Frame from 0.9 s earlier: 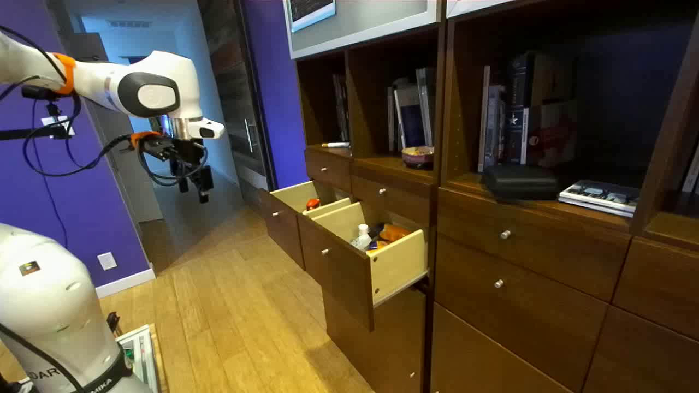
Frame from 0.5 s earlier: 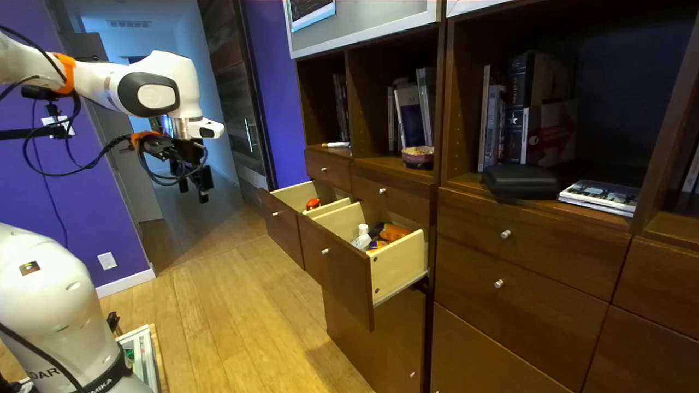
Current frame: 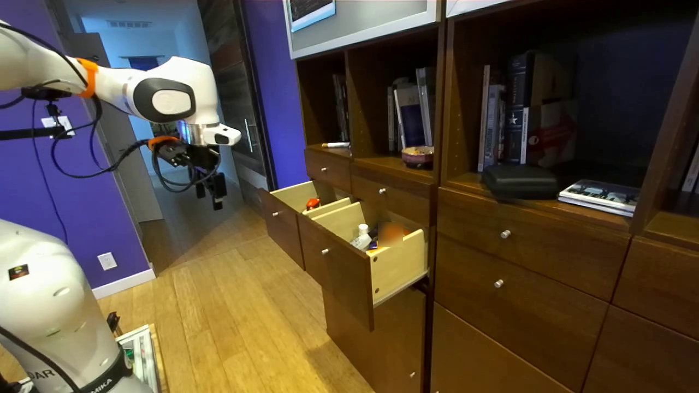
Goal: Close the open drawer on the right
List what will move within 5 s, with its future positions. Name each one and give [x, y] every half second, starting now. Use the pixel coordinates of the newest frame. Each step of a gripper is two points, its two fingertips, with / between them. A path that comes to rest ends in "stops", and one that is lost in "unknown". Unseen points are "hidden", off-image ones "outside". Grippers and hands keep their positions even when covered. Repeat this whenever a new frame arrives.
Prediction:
wooden drawer with silver knob: [359, 258] [359, 258] [359, 258] [359, 258] [360, 257] [366, 255] [373, 252] [375, 251] [378, 250] [383, 246] [387, 244]
gripper: [219, 209]/[204, 198] [259, 234]/[246, 223] [290, 256]/[278, 243] [309, 263]/[298, 250] [329, 256]/[317, 243] [345, 251]/[330, 239] [351, 248]/[336, 237] [353, 247]/[338, 236] [364, 245]/[348, 234] [376, 243]/[360, 232] [387, 242]/[371, 231]

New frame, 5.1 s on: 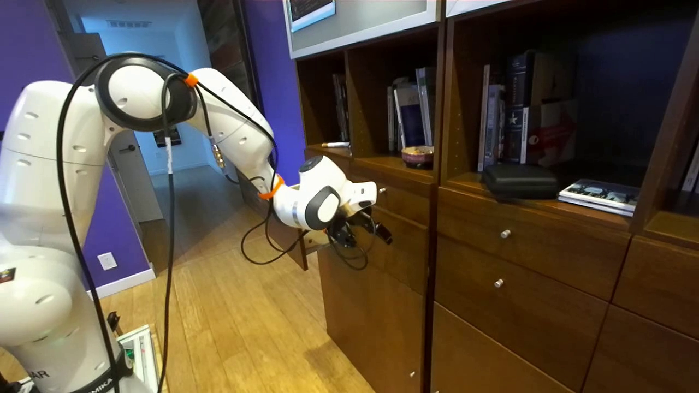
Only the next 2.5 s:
gripper: [389, 242]/[372, 231] [391, 244]/[374, 234] [375, 248]/[359, 238] [351, 225]/[335, 217] [318, 178]/[306, 170] [285, 152]/[276, 143]

